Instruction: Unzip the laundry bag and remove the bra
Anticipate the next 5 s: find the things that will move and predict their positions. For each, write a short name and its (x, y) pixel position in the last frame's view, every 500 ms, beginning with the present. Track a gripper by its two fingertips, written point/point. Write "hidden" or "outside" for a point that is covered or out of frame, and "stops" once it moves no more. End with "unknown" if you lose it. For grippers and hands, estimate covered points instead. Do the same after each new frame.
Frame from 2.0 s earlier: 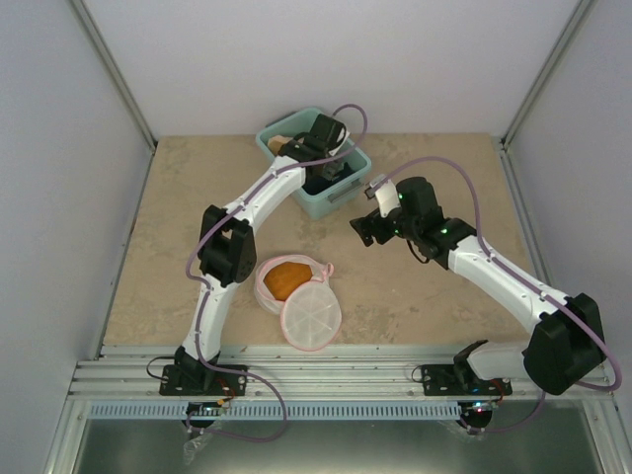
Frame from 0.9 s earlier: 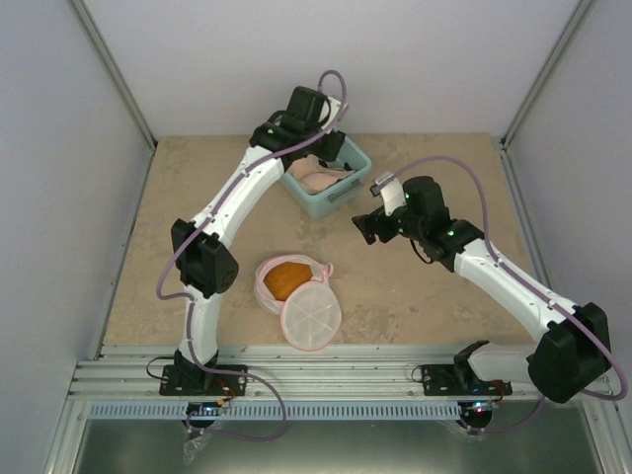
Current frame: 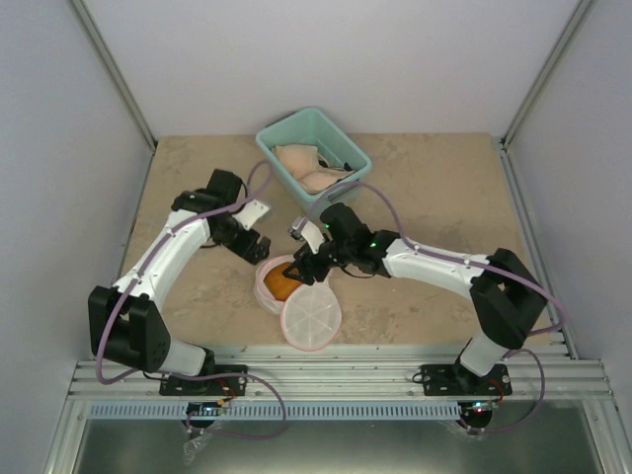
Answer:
orange bra: (286, 279) (287, 279) (287, 279) (289, 277) (299, 252) (302, 268) (292, 277) (287, 283) (283, 283) (274, 238) (260, 222)
white mesh laundry bag with pink trim: (299, 300) (301, 301) (303, 301) (300, 300) (305, 286) (318, 310) (310, 309) (304, 309) (303, 310) (301, 306) (300, 305)
robot's left gripper: (239, 237)/(267, 254) (249, 256)/(271, 272) (261, 265)/(272, 274) (263, 264)/(263, 264) (263, 262)/(264, 262) (250, 228)/(272, 246) (245, 216)/(262, 256) (267, 223)/(274, 260) (275, 255)/(275, 255) (259, 198)/(259, 198) (239, 182)/(239, 182)
robot's right gripper: (284, 273)/(295, 258) (278, 287)/(291, 270) (283, 283)/(291, 274) (290, 274)/(291, 273) (307, 247)/(307, 246) (303, 241)/(304, 240) (294, 245)/(294, 244) (282, 259)/(281, 258) (282, 263)/(280, 252) (306, 250)/(312, 226) (282, 252)/(293, 225)

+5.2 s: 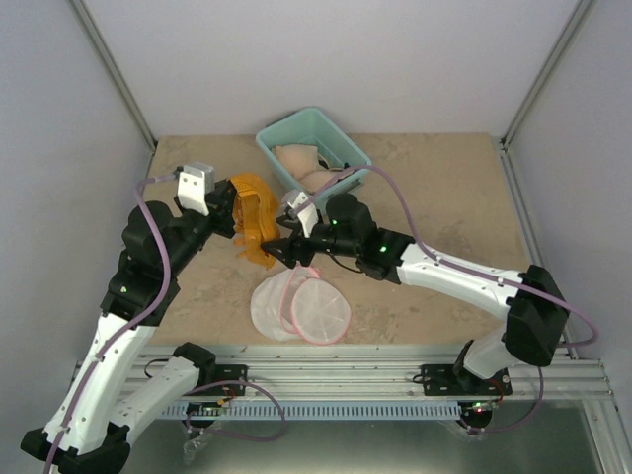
orange bra: (255, 219) (268, 224) (288, 224) (289, 202) (292, 156) (299, 133) (302, 136) (310, 154) (311, 152) (305, 150) (308, 155)
robot's left gripper: (236, 180)/(236, 180) (236, 182)/(236, 182) (261, 219)/(261, 219) (264, 148)/(264, 148) (266, 93)/(266, 93) (278, 87)/(278, 87) (281, 96)/(281, 96) (303, 143)/(303, 143) (293, 130)/(293, 130) (294, 134)/(294, 134) (321, 159)/(321, 159)
robot's right gripper: (262, 245)/(278, 221) (281, 219)/(287, 214) (310, 199)/(312, 197) (304, 214)/(315, 193) (329, 214)/(341, 191) (332, 218)/(345, 198) (334, 224)/(348, 204) (337, 228)/(351, 209) (341, 229)/(354, 209) (343, 229)/(357, 208) (353, 223)/(370, 203)

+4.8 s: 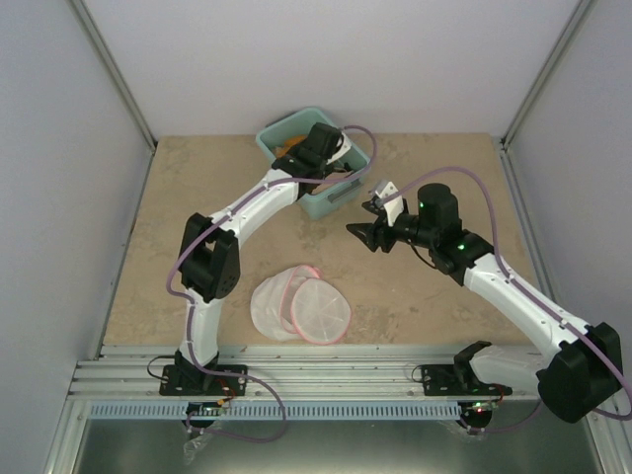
orange bra: (307, 154) (309, 157) (313, 159) (318, 162) stops
white mesh laundry bag with pink trim: (300, 305) (300, 305) (300, 305) (300, 305) (300, 305) (297, 304) (315, 291) (317, 276) (321, 274) stops
robot's left gripper: (310, 151)/(310, 151) (327, 168)/(327, 168) (335, 170)/(339, 173) (310, 127)/(341, 152) (271, 198)/(297, 227) (252, 267)/(272, 286) (263, 281)/(279, 299) (267, 284)/(282, 302) (249, 265)/(269, 283) (219, 210)/(252, 228) (194, 207)/(230, 208)
robot's right gripper: (348, 226)/(363, 206) (354, 225)/(371, 205) (356, 226)/(374, 206) (356, 228)/(374, 207) (322, 271)/(333, 250) (306, 347)/(312, 312) (310, 318)/(310, 317) (295, 304)/(296, 302) (305, 299)/(326, 270) (403, 198)/(435, 187) (463, 201)/(500, 206)

